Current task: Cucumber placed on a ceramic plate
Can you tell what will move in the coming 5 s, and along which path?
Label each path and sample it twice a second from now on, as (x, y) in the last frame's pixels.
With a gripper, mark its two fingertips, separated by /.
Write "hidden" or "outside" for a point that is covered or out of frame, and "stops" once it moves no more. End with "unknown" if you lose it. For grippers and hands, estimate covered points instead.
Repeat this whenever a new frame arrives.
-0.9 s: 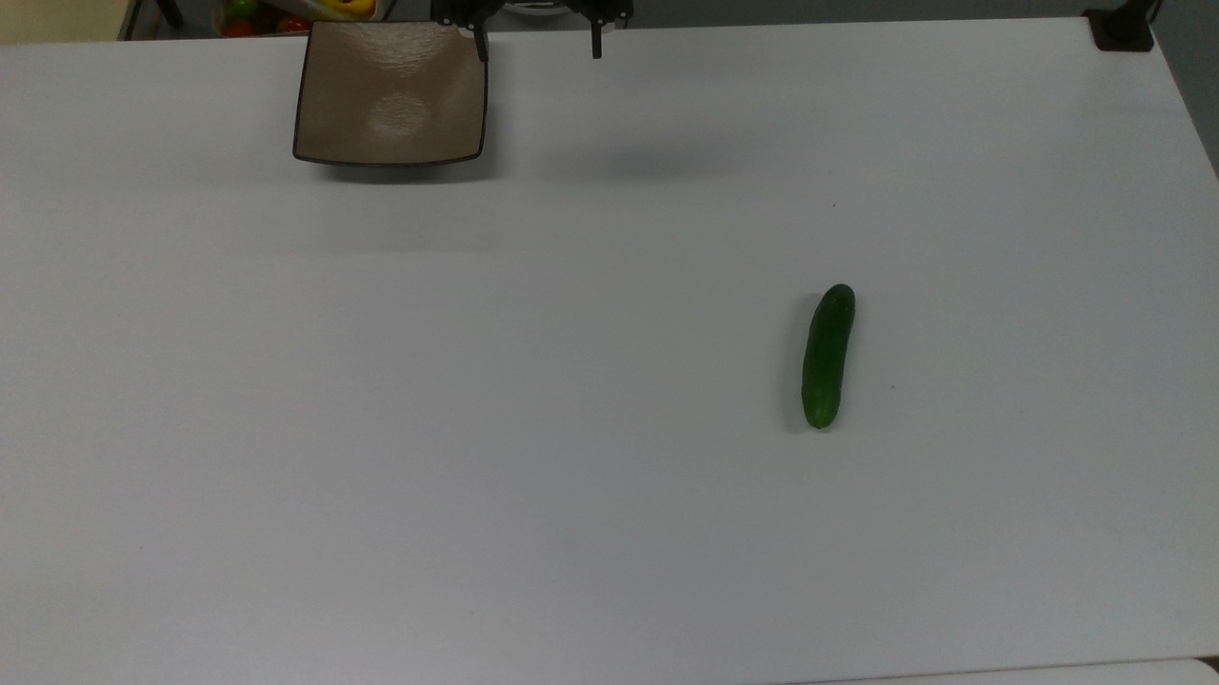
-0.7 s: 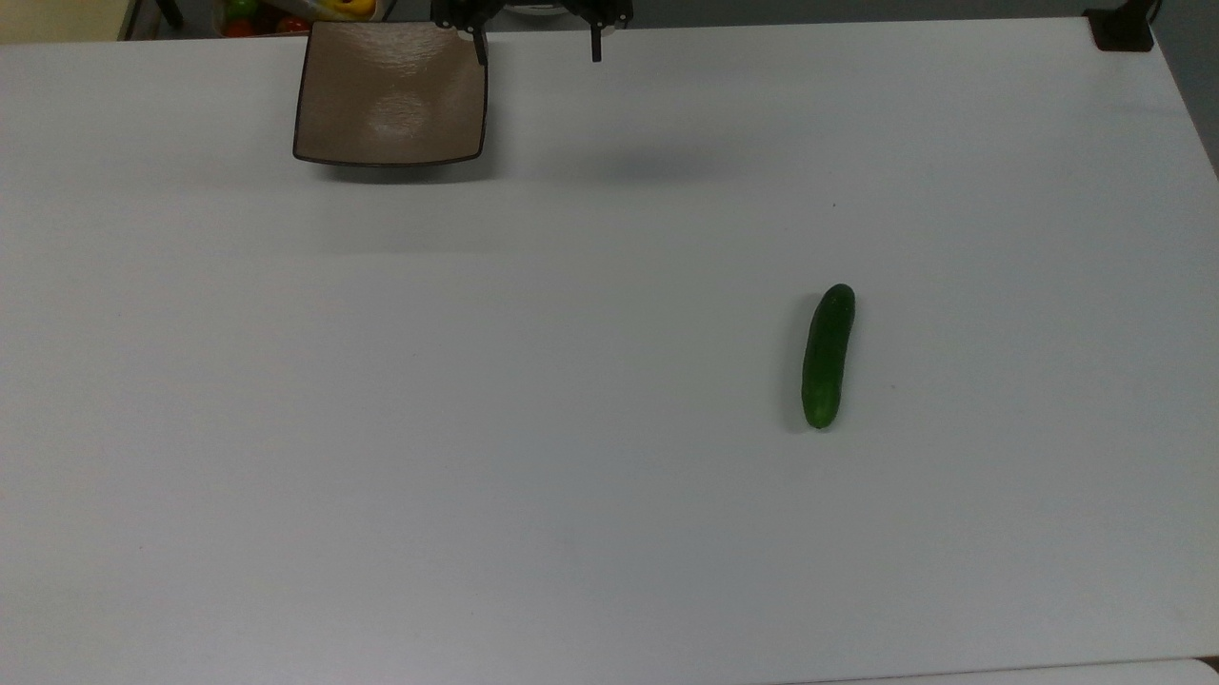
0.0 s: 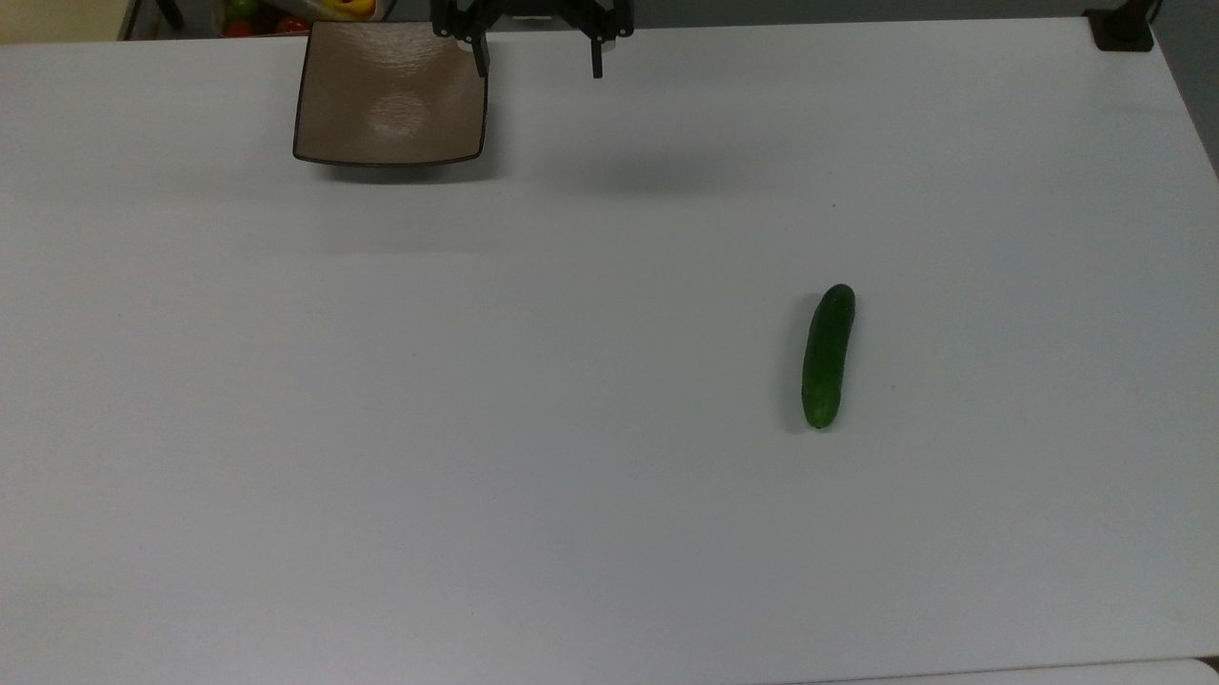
green cucumber: (829, 356) (829, 356) (829, 356) (829, 356) (829, 356) (824, 361) (787, 348) (696, 268) (573, 171) (471, 104) (393, 74)
gripper: (489, 67)/(593, 69) (599, 131)/(697, 147) (739, 224)/(836, 240) (774, 300)/(861, 317) (789, 343)/(869, 359) (808, 364)/(843, 371) (768, 355)/(805, 363) (675, 269)/(713, 274) (553, 168)/(591, 170) (460, 88)/(497, 89) (376, 61)/(411, 61)

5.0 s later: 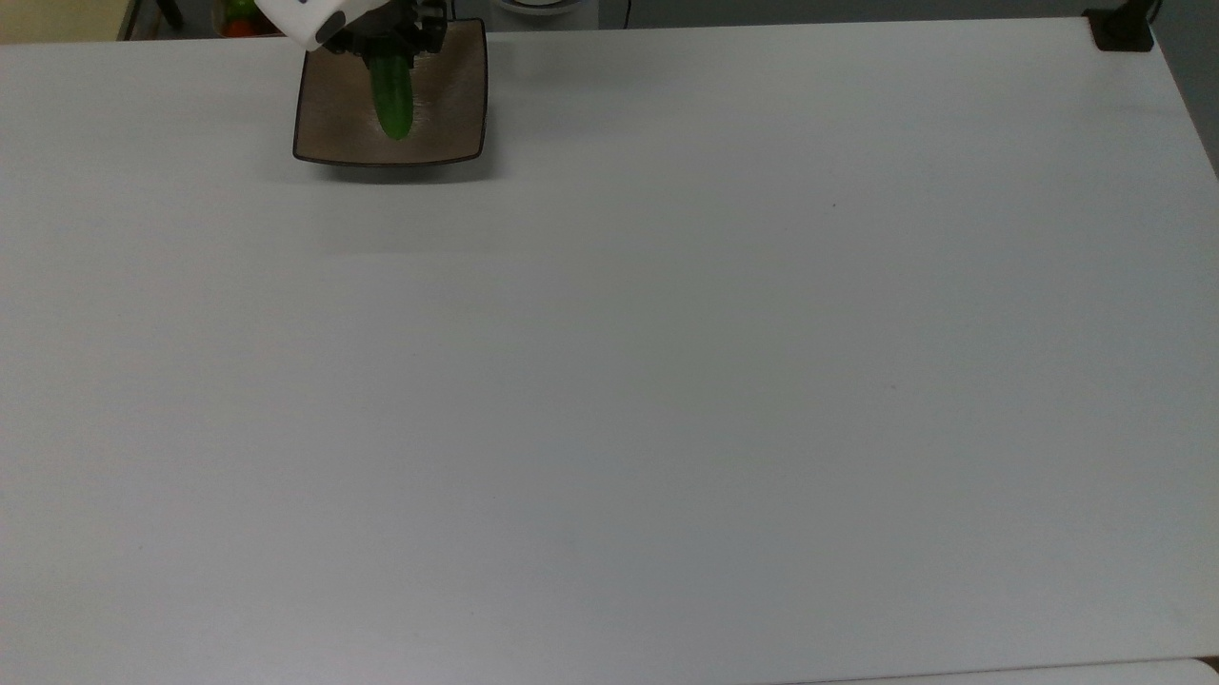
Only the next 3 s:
green cucumber: (388, 72) (400, 86) (411, 95) (406, 95) stops
gripper: (376, 61)/(411, 61) (367, 69)/(429, 68) (344, 65)/(426, 68) (383, 18)/(478, 19) (433, 81)/(536, 94) (447, 99)/(549, 111) (464, 93)/(566, 101)

